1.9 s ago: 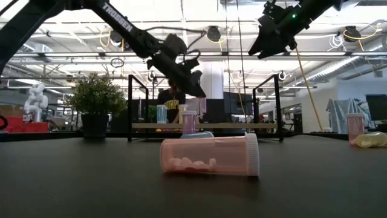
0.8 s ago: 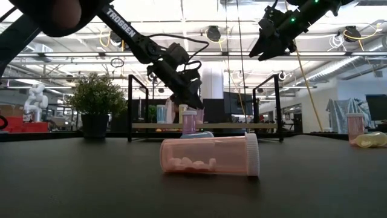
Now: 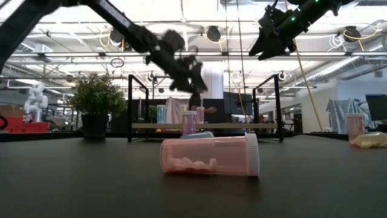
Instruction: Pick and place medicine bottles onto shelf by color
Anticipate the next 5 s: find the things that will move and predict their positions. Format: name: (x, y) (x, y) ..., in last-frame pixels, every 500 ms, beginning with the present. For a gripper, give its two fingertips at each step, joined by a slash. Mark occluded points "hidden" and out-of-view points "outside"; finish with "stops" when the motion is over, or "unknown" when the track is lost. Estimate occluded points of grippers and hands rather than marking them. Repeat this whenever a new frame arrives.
purple pill bottle: hidden hidden hidden hidden hidden hidden hidden hidden (39, 145) (54, 144) (56, 144)
left gripper: (207, 90)/(195, 93) (197, 38)/(189, 50) (137, 15)/(110, 42) (112, 4)/(76, 41) (47, 7)/(27, 30) outside outside outside outside outside outside
right gripper: (249, 55)/(258, 59) (250, 45)/(257, 56) (240, 12)/(242, 29) (204, 15)/(209, 37) (124, 0)/(124, 18) (0, 24)/(44, 60) (0, 51)/(35, 81) (17, 78)/(57, 101) (45, 104)/(84, 119) (49, 113)/(92, 125) (44, 132)/(90, 141)

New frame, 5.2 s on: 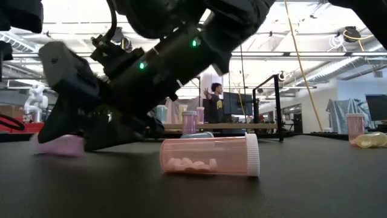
purple pill bottle: (58, 145) (67, 142) (77, 142) (149, 48) hidden hidden hidden (214, 3) (213, 5) stops
left gripper: outside outside outside (74, 15)/(63, 9) outside outside outside (209, 0)/(206, 3) (211, 0)/(204, 2) (215, 0)/(206, 8) (214, 0)/(207, 9)
right gripper: (40, 142)/(85, 150) (54, 153)/(86, 150) (77, 151)/(94, 148) (149, 46)/(155, 55) (203, 0)/(209, 0) (212, 0)/(216, 0) (216, 0)/(220, 0) (214, 2)/(212, 11) (213, 5)/(212, 15) stops

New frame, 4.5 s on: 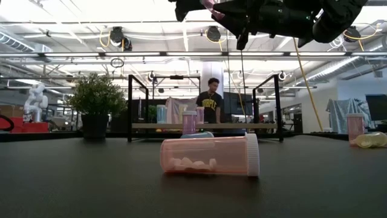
purple pill bottle: (212, 7) (212, 7) (212, 8) (211, 9) (209, 16) (205, 33) (200, 51) (201, 80) (201, 110) (201, 114) (201, 114)
left gripper: (215, 0)/(206, 8) (214, 0)/(207, 9) (213, 0)/(207, 9) (211, 0)/(205, 9) (208, 5)/(203, 15) (204, 24)/(199, 32) (200, 44)/(195, 48) (202, 72)/(198, 76) (204, 101)/(201, 104) (204, 106)/(202, 109) (204, 107)/(202, 109)
right gripper: (213, 7)/(212, 16) (213, 7)/(212, 16) (213, 7)/(212, 17) (213, 9)/(212, 19) (215, 13)/(215, 24) (227, 16)/(227, 30) (238, 19)/(239, 36) (239, 21)/(242, 36) stops

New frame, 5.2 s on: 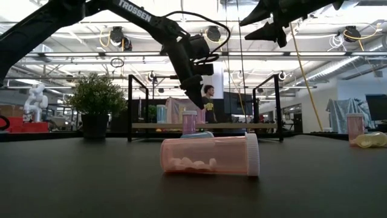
left gripper: (204, 107)/(202, 110) (208, 90)/(206, 93) (196, 60)/(186, 65) (179, 36)/(170, 41) (155, 34)/(151, 40) (125, 66)/(124, 70) (121, 85)/(119, 89) (111, 95)/(108, 100) (109, 96)/(106, 101) (108, 97)/(104, 102) (127, 83)/(120, 94)
right gripper: (239, 24)/(244, 38) (227, 0)/(229, 0) (229, 0)/(232, 16) (216, 34)/(225, 53) (200, 91)/(216, 103) (192, 130)/(213, 138) (205, 126)/(220, 133) (219, 112)/(229, 114) (219, 124)/(232, 127) (220, 137)/(235, 139) (191, 117)/(207, 126)

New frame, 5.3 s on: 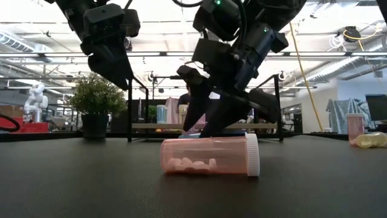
blue pill bottle: (195, 140) (204, 140) (213, 140) (210, 78) (190, 8) (189, 8) (189, 8) (196, 3) hidden hidden hidden
left gripper: (133, 79)/(126, 91) (134, 79)/(126, 91) (134, 78)/(125, 92) (143, 48)/(144, 56) (178, 1)/(173, 10) (182, 4)/(178, 11) (184, 7)/(180, 14) (195, 3)/(191, 10) outside outside outside
right gripper: (184, 131)/(198, 140) (199, 138)/(214, 142) (213, 138)/(220, 144) (210, 72)/(214, 71) (193, 16)/(195, 2) (193, 15)/(196, 2) (192, 15)/(196, 2) (201, 4)/(202, 0) outside outside outside

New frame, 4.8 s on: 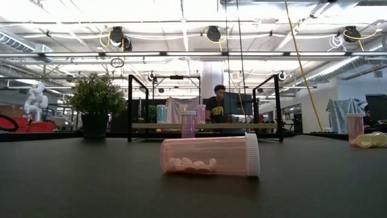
blue pill bottle: hidden hidden hidden hidden (218, 7) (226, 25) (226, 23) (224, 28) (224, 28) (223, 28) (216, 33)
left gripper: outside outside outside outside outside (227, 1)/(222, 8) (226, 3)/(218, 21) (226, 1)/(220, 14) (227, 6)/(220, 21) (226, 13)/(220, 22) (220, 21)/(212, 28)
right gripper: outside outside outside outside (219, 4)/(223, 10) (223, 21)/(228, 27) (223, 18)/(228, 25) (222, 24)/(227, 29) (221, 24)/(226, 29) (221, 24)/(226, 29) (224, 35)/(227, 42)

